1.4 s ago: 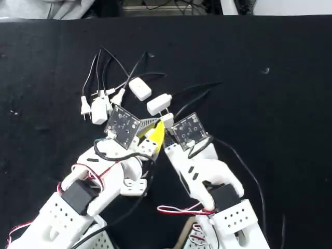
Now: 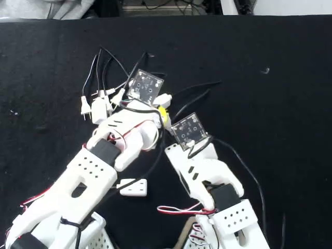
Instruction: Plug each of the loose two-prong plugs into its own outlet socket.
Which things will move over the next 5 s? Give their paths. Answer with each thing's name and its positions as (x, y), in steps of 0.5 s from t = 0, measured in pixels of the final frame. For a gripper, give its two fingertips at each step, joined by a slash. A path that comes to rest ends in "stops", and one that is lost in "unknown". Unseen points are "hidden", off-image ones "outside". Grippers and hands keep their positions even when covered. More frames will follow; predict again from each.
white two-prong plug: (168, 120) (166, 117) (164, 114) (162, 110) (148, 120) hidden (158, 123) (159, 122) (158, 122) hidden hidden
left gripper: (161, 106)/(158, 106) (144, 97)/(140, 96) (126, 88)/(123, 87) (108, 78)/(105, 78) (133, 97)/(129, 97) (146, 107)/(143, 106) (149, 111)/(145, 109) (136, 108)/(132, 107) (99, 121)/(95, 120) (73, 155)/(69, 154) (69, 167)/(65, 167)
right gripper: (165, 128)/(172, 124) (163, 125)/(171, 121) (162, 121)/(169, 117) (160, 118)/(167, 114) (150, 127)/(156, 122) (154, 129)/(160, 124) (157, 129)/(164, 124) (158, 128)/(164, 123) (152, 144)/(157, 139) (141, 175)/(142, 168) (137, 187)/(138, 181)

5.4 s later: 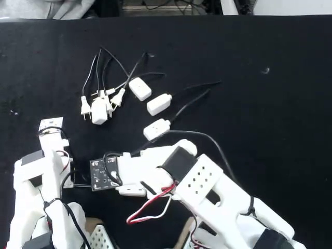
right gripper: (135, 187)/(136, 181) (135, 186)/(136, 179) (133, 183)/(134, 177) (132, 186)/(131, 179) (131, 189)/(130, 182) (132, 189)/(130, 182) (133, 186)/(131, 179) (132, 187)/(130, 180) (130, 187)/(127, 180) (128, 189)/(126, 182) (128, 189)/(126, 183)

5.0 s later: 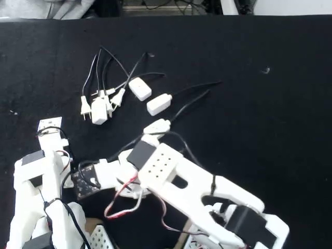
white outlet socket with cord: (131, 188) (131, 189) (131, 190) (130, 192) stops
right gripper: (128, 189)/(126, 183) (129, 189)/(128, 183) (131, 190)/(130, 183) (134, 192)/(133, 185) (137, 193)/(136, 186) (140, 184)/(140, 178) (142, 169)/(144, 162) (145, 154)/(149, 147) stops

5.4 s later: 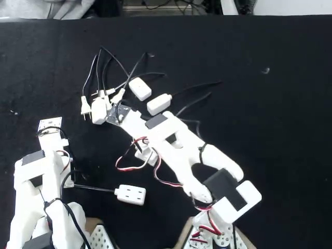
white two-prong plug: (142, 149) (139, 151) (139, 151) (139, 149) (139, 149) (139, 149) (140, 149) (141, 140) (152, 126) (167, 113) (169, 112)
left gripper: (70, 169)/(65, 168) (70, 169)/(65, 168) (70, 169)/(65, 168) (70, 169)/(65, 168) (70, 169)/(65, 168) (70, 169)/(65, 168) (70, 169)/(65, 168) (65, 159)/(61, 158) (80, 131)/(76, 130) (109, 100)/(105, 99) (143, 101)/(140, 100)
right gripper: (143, 154)/(147, 148) (141, 156)/(145, 150) (141, 156)/(145, 150) (140, 154)/(144, 148) (140, 154)/(144, 148) (141, 154)/(144, 148) (141, 155)/(145, 148) (142, 145)/(146, 139) (152, 133)/(158, 128) (165, 122)/(173, 118) (167, 120)/(174, 116)

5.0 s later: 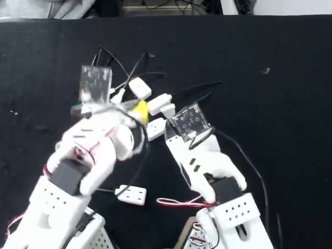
white two-prong plug: (169, 112) (168, 111) (160, 118) (158, 123) (154, 123) (153, 123) hidden hidden hidden hidden (148, 122)
left gripper: (143, 101)/(140, 100) (161, 113)/(158, 112) (157, 115)/(154, 113) (151, 119)/(148, 117) (148, 120)/(145, 118) (144, 109)/(141, 107) (154, 116)/(151, 115) (154, 117)/(151, 115) (153, 116)/(150, 114) (147, 114)/(143, 112) (140, 111)/(136, 109)
right gripper: (167, 120)/(174, 116) (165, 119)/(173, 115) (158, 126)/(165, 121) (156, 130)/(163, 126) (154, 132)/(160, 127) (153, 133)/(160, 127) (154, 133)/(161, 127) (153, 133)/(164, 125) (152, 132)/(162, 124) (148, 131)/(154, 124) (147, 130)/(154, 123)

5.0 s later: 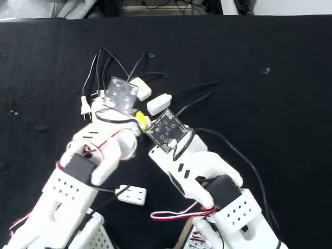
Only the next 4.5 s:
white two-prong plug: (148, 122) (147, 122) (148, 123) (148, 124) hidden hidden hidden (147, 190) hidden hidden
left gripper: (140, 111)/(136, 109) (135, 107)/(132, 105) (138, 110)/(134, 109) (139, 113)/(135, 112) (93, 129)/(89, 129) (71, 152)/(67, 151) (77, 161)/(73, 160) stops
right gripper: (147, 130)/(154, 123) (147, 129)/(154, 123) (147, 130)/(154, 124) (147, 130)/(154, 124) (150, 143)/(155, 138) (145, 173)/(148, 167) (147, 191)/(149, 185) (147, 195)/(148, 188) (136, 198)/(136, 192) (135, 199)/(135, 192)

